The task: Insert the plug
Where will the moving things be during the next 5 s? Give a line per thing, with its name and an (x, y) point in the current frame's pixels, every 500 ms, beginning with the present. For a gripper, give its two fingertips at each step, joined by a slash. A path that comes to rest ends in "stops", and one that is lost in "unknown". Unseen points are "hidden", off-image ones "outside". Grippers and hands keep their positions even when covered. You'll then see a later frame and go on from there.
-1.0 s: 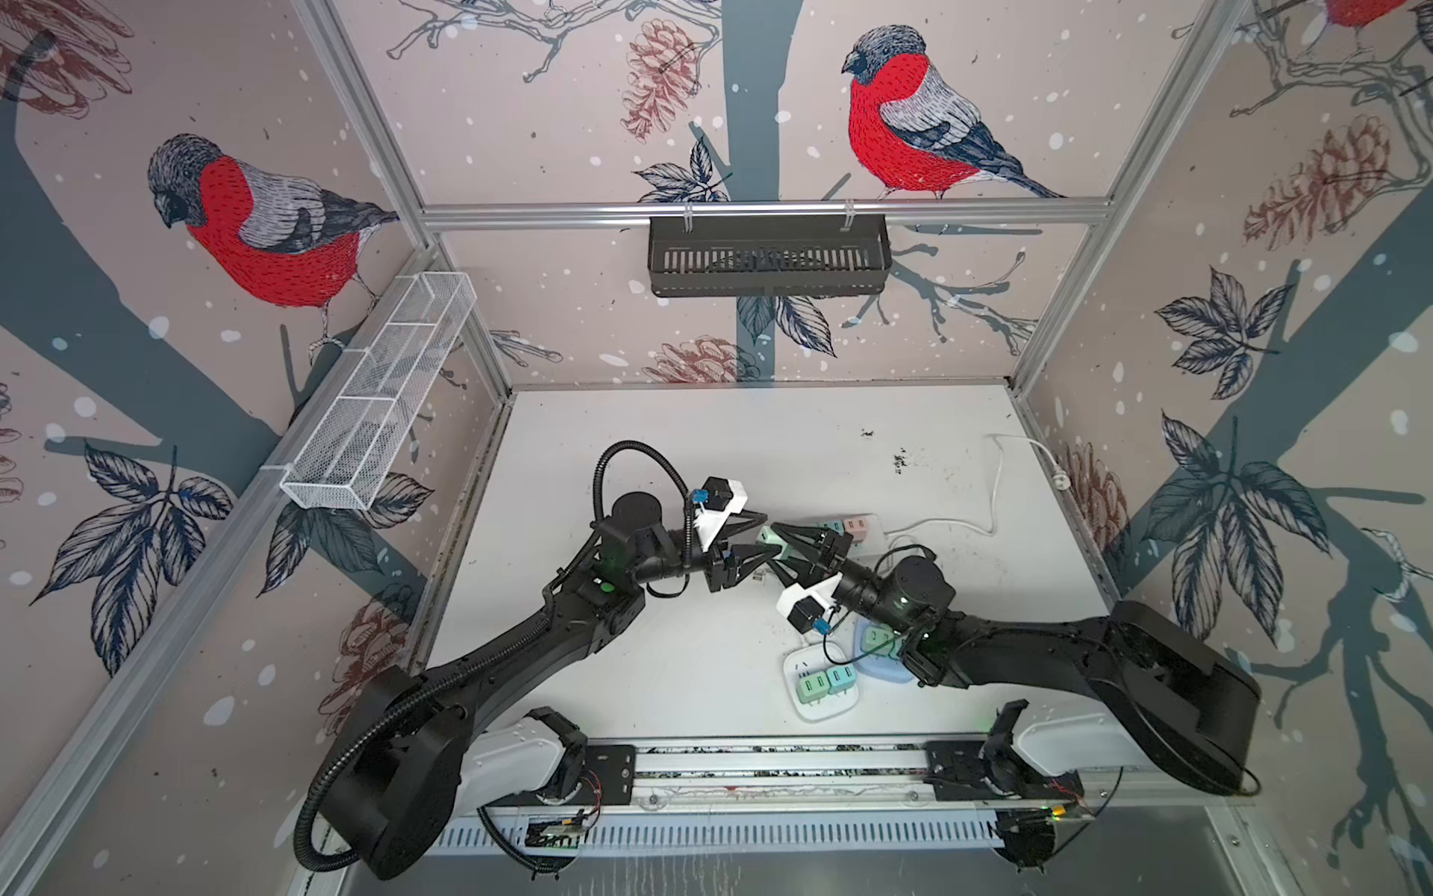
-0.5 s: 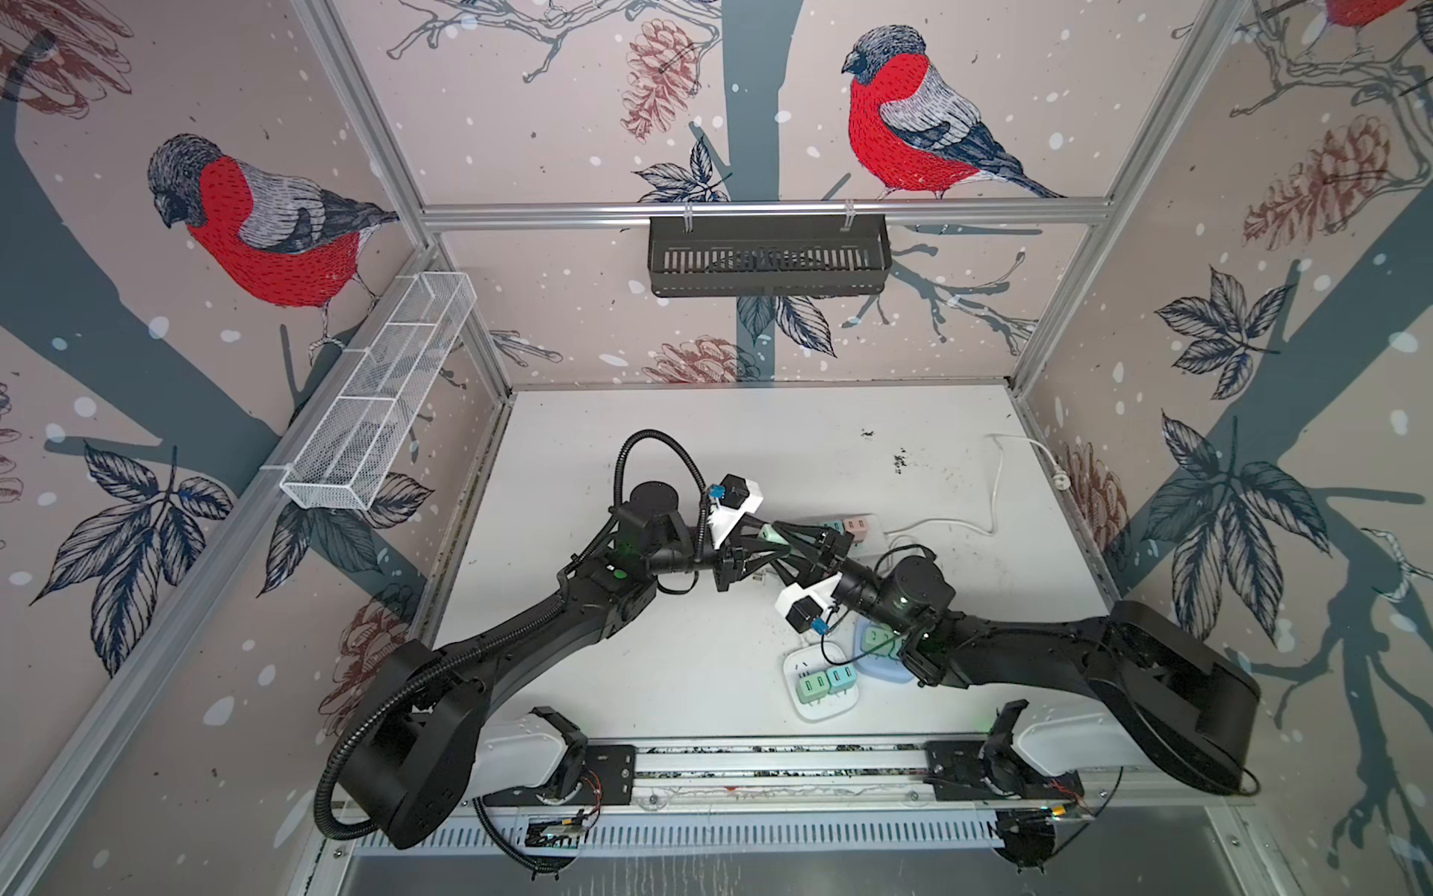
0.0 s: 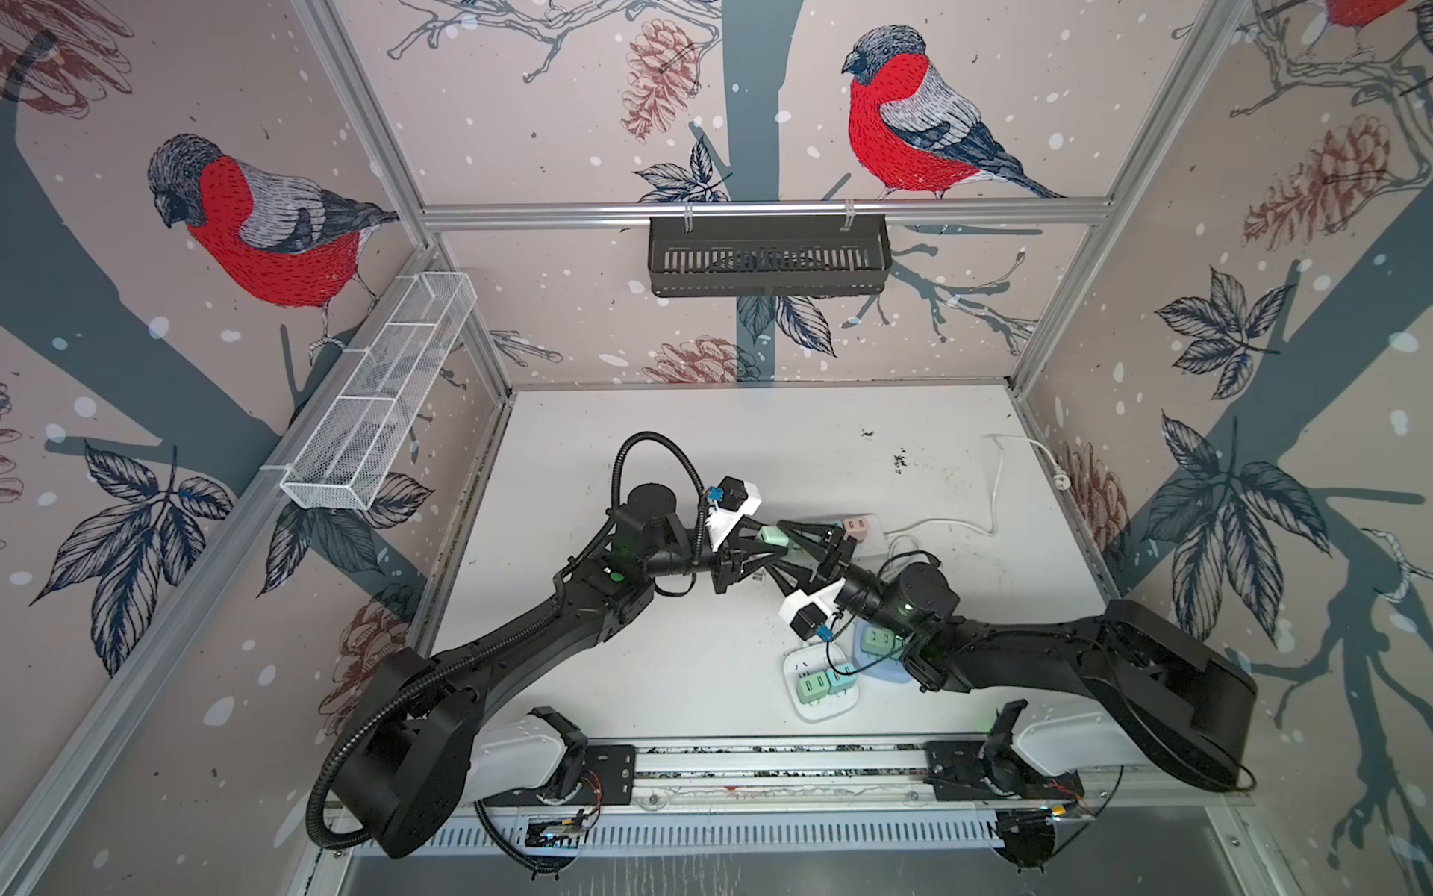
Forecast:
green plug adapter: (773, 538) (741, 529) (734, 529) (739, 523) (753, 528) (766, 533) (777, 535) hidden hidden hidden hidden
robot's left gripper: (781, 534)/(786, 550) (745, 522)/(755, 537) (731, 522)/(742, 537) (737, 518)/(747, 532) (743, 524)/(753, 538) (762, 520)/(770, 534) (771, 519)/(777, 534) (775, 525)/(780, 539) (779, 535)/(783, 550) stops
robot's right gripper: (762, 558)/(779, 523) (774, 556)/(810, 505) (807, 511)/(858, 456) (893, 413)/(953, 396) (915, 417)/(970, 409) (901, 412)/(953, 397) (897, 415)/(949, 398) (905, 414)/(957, 399) (910, 412)/(962, 400) stops

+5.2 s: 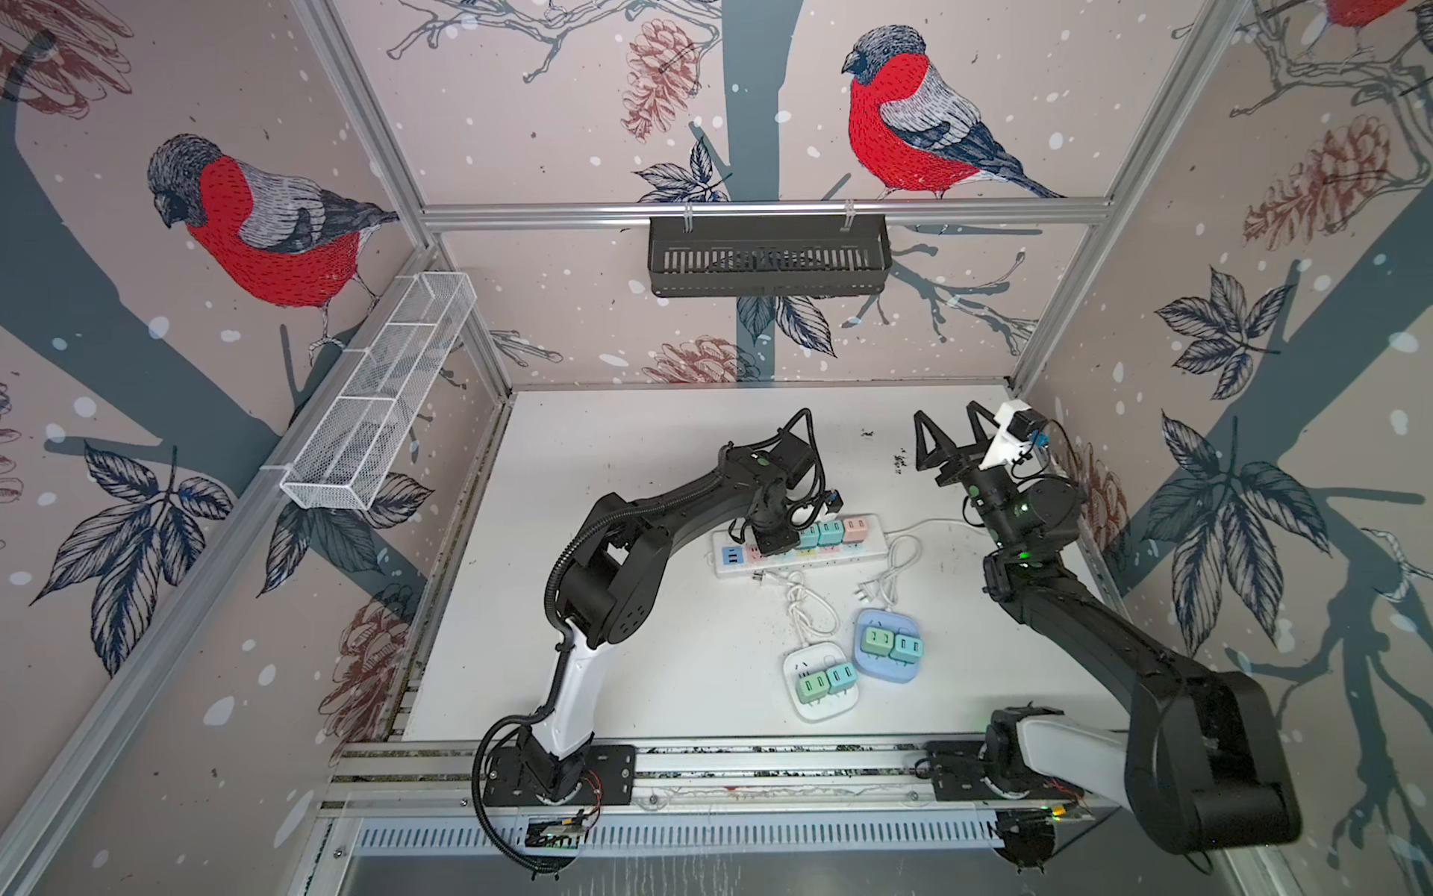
robot's left gripper: (778, 539)/(783, 553) (775, 496)/(794, 547) (685, 451)/(730, 492) (538, 512)/(596, 502) (535, 524)/(592, 511) (565, 509)/(620, 509) stops
robot's right gripper: (919, 413)/(969, 404) (923, 412)/(973, 404) (942, 406)/(989, 411) (949, 410)/(999, 424) (982, 466)/(1042, 488) (983, 497)/(1042, 519) (947, 486)/(1002, 497) (944, 507)/(1001, 516) (948, 495)/(1005, 505) stops

